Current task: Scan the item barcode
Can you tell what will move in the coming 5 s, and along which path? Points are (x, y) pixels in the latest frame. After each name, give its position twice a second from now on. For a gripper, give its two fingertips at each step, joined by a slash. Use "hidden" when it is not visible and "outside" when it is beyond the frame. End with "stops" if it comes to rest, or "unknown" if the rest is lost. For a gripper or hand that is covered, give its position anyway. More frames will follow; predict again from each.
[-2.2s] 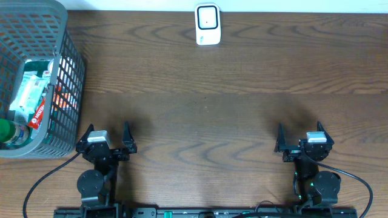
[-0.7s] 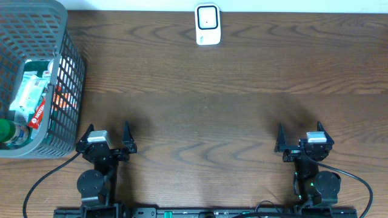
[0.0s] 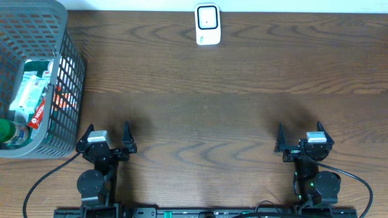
robot's left gripper: (95, 126)/(126, 122) (95, 126)/(126, 122) (95, 126)/(126, 122) (95, 126)/(126, 122) (95, 126)/(126, 122) (97, 124)/(128, 121) (92, 121)/(125, 119) (79, 101)/(117, 96) (80, 76)/(117, 68) (94, 63)/(101, 61) (20, 44)/(21, 43)

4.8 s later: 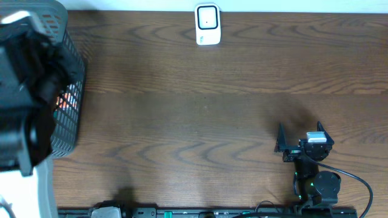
light teal wipes packet: hidden hidden (29, 94) (29, 94) (29, 94) (29, 94) (30, 93) (32, 91) (34, 88) stops
robot's left gripper: (54, 52)/(55, 52) outside outside outside outside/(11, 67) (16, 97)/(35, 82) (23, 105)/(43, 93) (31, 98)/(45, 88) (9, 88)/(29, 77) (9, 92)/(29, 81) (24, 99)/(33, 94)

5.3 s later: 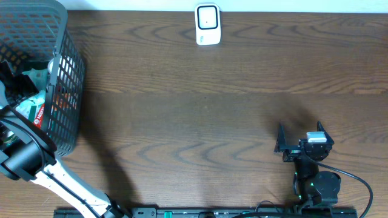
light teal wipes packet: (35, 88) (34, 88) (32, 84) (18, 108) (29, 112) (30, 112) (30, 112) (28, 106) hidden (90, 33) (156, 84)
robot's left gripper: (20, 101)/(37, 91) (23, 102)/(38, 93) (26, 93)/(27, 93) outside (5, 91)/(25, 74) (29, 117)/(48, 101) (33, 117)/(41, 110) (29, 102)/(30, 101) outside (90, 53)/(91, 52) (164, 87)/(165, 87)

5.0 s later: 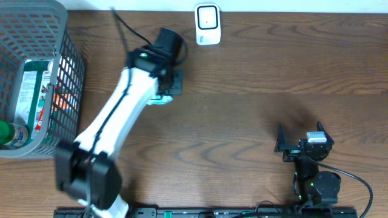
light teal wipes packet: (161, 88) (170, 86) (175, 93) stops
robot's left gripper: (165, 88)/(167, 88) (175, 87)/(176, 87) (172, 93)/(188, 94) (161, 74)/(182, 72) (72, 47)/(98, 37) (7, 71)/(30, 53) outside/(10, 60) outside/(5, 105) outside/(9, 114) outside/(12, 118) outside/(15, 121)

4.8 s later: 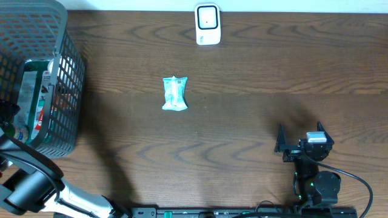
robot's left gripper: outside/(10, 118) (8, 147)/(22, 125) (10, 136)/(23, 115) (11, 134)/(21, 116) outside/(2, 109) outside/(10, 102) outside/(6, 116) outside/(6, 114) outside/(5, 115) stops

